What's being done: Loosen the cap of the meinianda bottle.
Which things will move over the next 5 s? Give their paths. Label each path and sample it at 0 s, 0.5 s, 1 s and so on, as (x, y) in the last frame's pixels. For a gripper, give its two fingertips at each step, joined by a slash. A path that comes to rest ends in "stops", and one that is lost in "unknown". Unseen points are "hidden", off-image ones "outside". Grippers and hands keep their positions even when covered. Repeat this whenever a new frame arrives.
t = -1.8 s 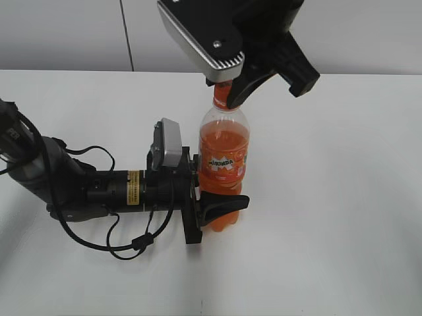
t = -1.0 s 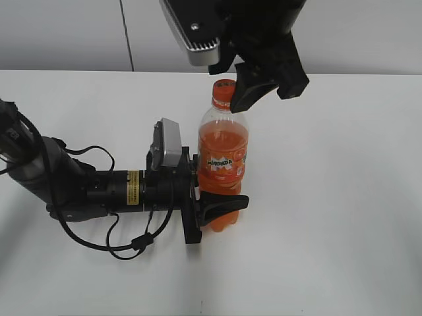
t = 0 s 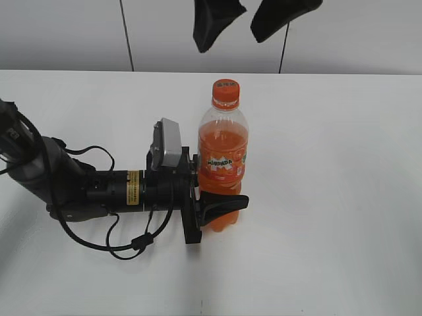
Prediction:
orange bottle cap: (226, 91) (226, 91) (226, 91) (226, 92) (226, 92) (227, 93) (227, 93) (228, 95) (229, 98) stops
robot's right gripper: (205, 44)/(253, 37) (209, 80)/(258, 77) (207, 94)/(249, 90) (212, 101)/(245, 96) (210, 98)/(241, 93) (213, 96)/(235, 92) (218, 99)/(236, 90) (234, 102)/(232, 82) (236, 105)/(220, 86) (235, 105)/(215, 88) (235, 105)/(215, 88)

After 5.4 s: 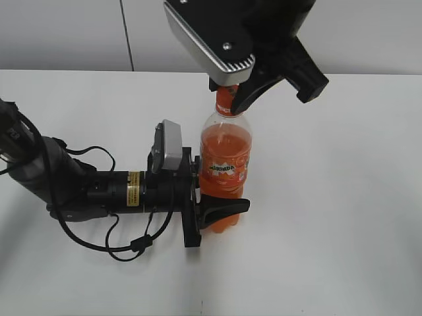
orange bottle cap: (229, 98) (228, 95) (227, 93) (227, 92) (227, 92) (227, 93) (227, 93) (228, 93) (228, 87) (229, 71) (241, 21)
robot's right gripper: (234, 106)/(216, 87) (229, 107)/(209, 75) (215, 55)/(244, 36) (217, 64)/(257, 61) (210, 89)/(248, 84) (212, 94)/(245, 88) (216, 98)/(238, 93) (220, 100)/(235, 88) (231, 100)/(223, 80) (235, 92)/(222, 71) (231, 26)/(235, 4)

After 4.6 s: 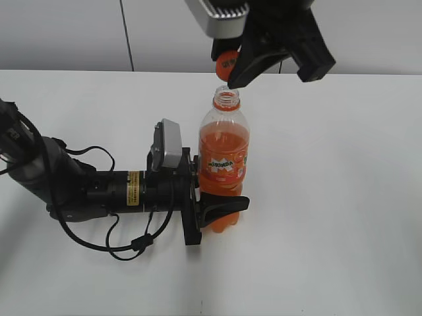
orange bottle cap: (229, 66) (246, 3) hidden hidden hidden (385, 114) (367, 141) (353, 160) (344, 160) (346, 158) (347, 157)
robot's right gripper: (235, 79)/(221, 57) (226, 1)/outside outside outside outside (386, 93)/(404, 95) (353, 144)/(369, 146) (340, 164)/(355, 165) (333, 162)/(361, 164) (338, 146)/(369, 149) (348, 122)/(380, 124)

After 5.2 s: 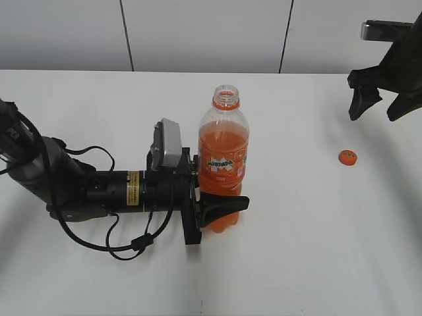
robot's left gripper: (243, 181)/(248, 201) (238, 182)/(247, 208) (241, 156)/(252, 182) (246, 111)/(258, 134) (248, 66)/(261, 88) outside outside outside outside/(24, 73) outside/(21, 68) outside/(13, 56)
robot's right gripper: (351, 118)/(385, 119) (356, 115)/(389, 116) (356, 116)/(390, 117) (356, 116)/(390, 117) (356, 116)/(390, 117) (357, 113)/(391, 114) (361, 109)/(395, 110) (362, 115)/(397, 116) (359, 116)/(393, 118) (382, 105)/(419, 104) (407, 74)/outside

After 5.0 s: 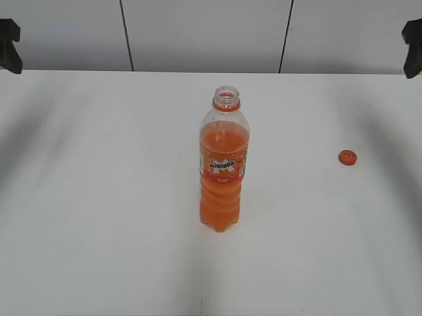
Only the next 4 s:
robot's left gripper: outside/(13, 56) outside outside stops
robot's right gripper: (407, 74)/outside outside outside stops

